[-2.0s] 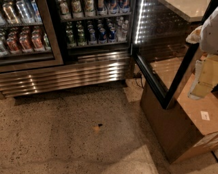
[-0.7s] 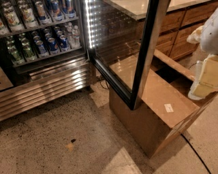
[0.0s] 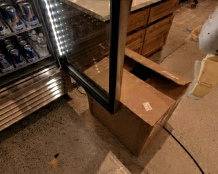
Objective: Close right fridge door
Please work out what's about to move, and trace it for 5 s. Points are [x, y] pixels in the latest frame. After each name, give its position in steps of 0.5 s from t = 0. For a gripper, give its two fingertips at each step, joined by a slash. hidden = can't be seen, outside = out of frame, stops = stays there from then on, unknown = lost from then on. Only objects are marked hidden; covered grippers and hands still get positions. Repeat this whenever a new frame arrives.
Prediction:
steel-framed glass fridge door: [94, 47] [93, 51] [92, 53] [92, 55] stops
robot gripper: [192, 97]/[198, 64] [193, 98]/[199, 65] [194, 98]/[199, 65] [193, 98]/[198, 65] [190, 96]/[194, 64] [185, 90]/[187, 62] [180, 81]/[182, 58] [173, 77]/[175, 59] [166, 83]/[167, 70] [163, 79]/[164, 69] [160, 76]/[162, 69]

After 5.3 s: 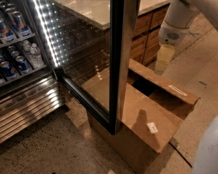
steel-framed glass fridge door: [93, 55] [117, 57] [142, 58] [154, 54] [166, 50] [180, 49] [182, 50] [185, 53] [172, 50] stops
robot gripper: [158, 73]/[160, 68] [160, 72]/[161, 67] [161, 70]/[163, 66] [160, 70]/[161, 66] [158, 69]/[160, 66] [157, 69]/[159, 66] [158, 69]/[159, 67] [158, 69]/[159, 67] [157, 69]/[159, 67] [157, 69]/[159, 66] [158, 65]/[159, 62]

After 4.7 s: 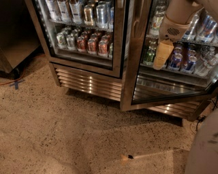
steel-framed glass fridge door: [172, 50] [174, 51] [173, 53] [173, 55] [174, 56] [176, 59] [174, 61] stops
robot gripper: [157, 68]/[158, 66] [158, 63]/[160, 60] [157, 60]/[159, 57] [159, 59]/[161, 57] [158, 59]/[160, 57] [158, 59]/[160, 57] [157, 59]/[159, 56] [157, 60]/[159, 57] [158, 63]/[159, 60] [160, 77]/[162, 74] [164, 99]/[165, 95]

